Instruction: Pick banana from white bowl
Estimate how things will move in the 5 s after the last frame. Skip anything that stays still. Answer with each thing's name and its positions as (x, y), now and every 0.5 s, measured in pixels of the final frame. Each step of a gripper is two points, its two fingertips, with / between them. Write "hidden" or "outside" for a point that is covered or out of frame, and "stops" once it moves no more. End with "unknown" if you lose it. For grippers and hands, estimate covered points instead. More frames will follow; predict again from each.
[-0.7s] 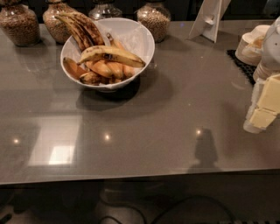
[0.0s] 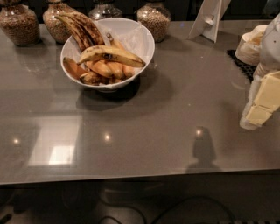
robot gripper: (246, 126)/(251, 104) (214, 108)/(219, 87) (181, 90)/(187, 69) (159, 78)/(166, 58) (150, 75)/(157, 53) (138, 68)/(144, 47) (128, 57)/(131, 42) (121, 52)/(122, 38) (120, 57)/(121, 36) (122, 59)/(122, 33) (124, 56)/(124, 33)

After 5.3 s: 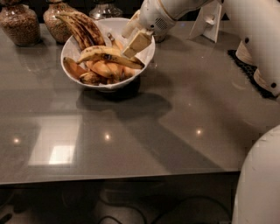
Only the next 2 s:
robot gripper: (125, 56)/(125, 36) (122, 60)/(122, 40) (118, 63)/(118, 44) (115, 62)/(115, 45) (113, 60)/(113, 47)

